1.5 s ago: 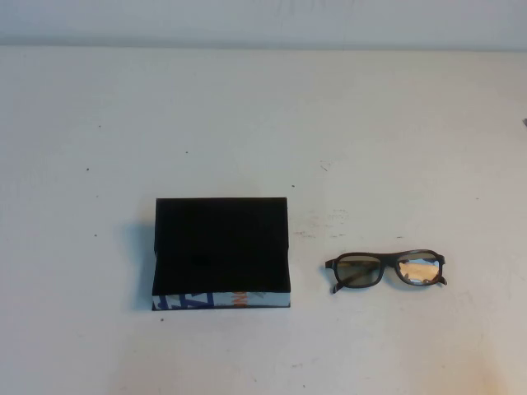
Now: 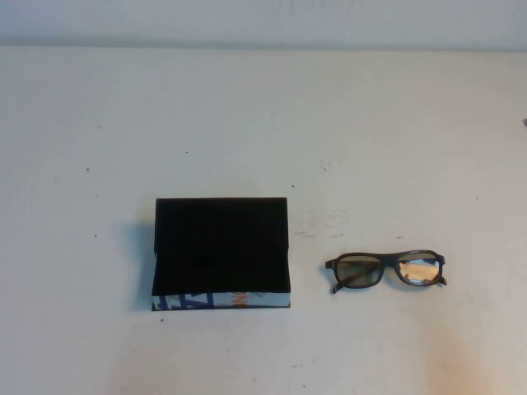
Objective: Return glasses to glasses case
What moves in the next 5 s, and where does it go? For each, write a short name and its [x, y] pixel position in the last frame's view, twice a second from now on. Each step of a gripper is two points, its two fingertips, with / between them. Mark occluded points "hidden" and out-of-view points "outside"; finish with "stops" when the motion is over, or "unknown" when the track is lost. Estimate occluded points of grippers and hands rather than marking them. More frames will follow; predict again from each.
robot's right gripper: outside outside outside [434, 306]/[434, 306] [404, 284]/[401, 253] [391, 290]/[387, 261] [397, 288]/[393, 260] [396, 282]/[392, 254] [392, 284]/[388, 256] [390, 290]/[386, 262] [396, 289]/[392, 269]

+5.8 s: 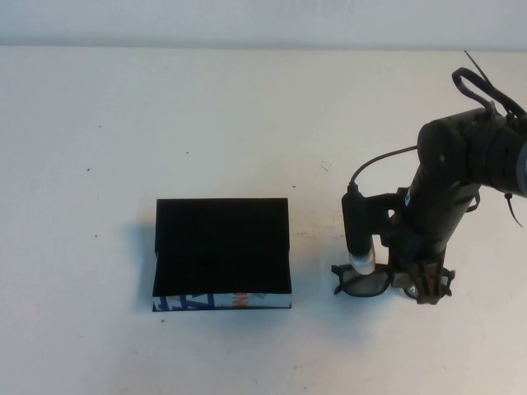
dark-framed glasses: [393, 281] [386, 262] [319, 252] [235, 271] [227, 274] [219, 274] [220, 279] [223, 282] [225, 283] [224, 275] [224, 275]
robot's right gripper: [398, 289]/[396, 280] [408, 278]/[408, 276] [307, 239]/[307, 237] [238, 268]/[238, 266] [234, 270]/[233, 268] [223, 271]/[223, 270] [224, 275]/[224, 274] [226, 281]/[226, 280] [229, 289]/[228, 268] [226, 220]/[227, 207] [223, 206]/[223, 206]

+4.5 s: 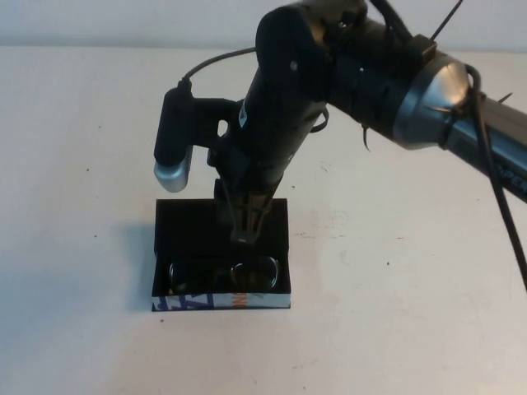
robot's left gripper: outside outside outside [27, 308]/[27, 308] [147, 287]/[147, 287] [194, 303]/[194, 303] [216, 325]/[216, 325] stops
robot's right gripper: [226, 220]/[227, 207] [223, 206]/[223, 206] [221, 207]/[221, 207] [237, 200]/[237, 200] [260, 178]/[260, 178] [260, 160]/[260, 160] [247, 146]/[247, 146] [238, 169]/[238, 169] [235, 190]/[235, 190] [234, 200]/[234, 200] [226, 200]/[226, 200]

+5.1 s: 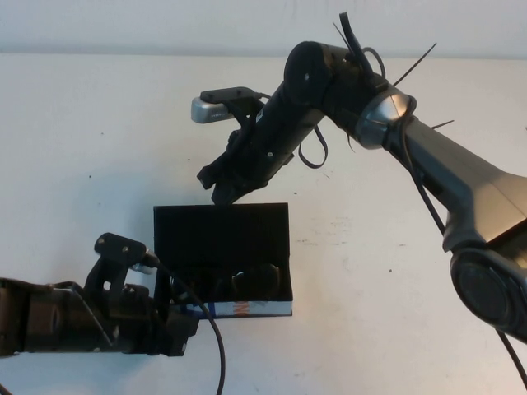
black glasses case: [223, 261] [221, 264] [221, 279] stops
robot's left gripper: [214, 325]/[214, 325] [214, 325]/[214, 325] [213, 325]/[213, 325] [214, 325]/[214, 325] [207, 295]/[207, 295] [98, 190]/[98, 190] outside outside stops
robot's right gripper: [220, 199]/[220, 199] [234, 226]/[234, 226] [237, 272]/[237, 272] [242, 290]/[242, 290] [250, 239]/[250, 239] [303, 164]/[303, 164] [448, 236]/[448, 236] [491, 272]/[491, 272] [489, 276]/[489, 276] outside outside

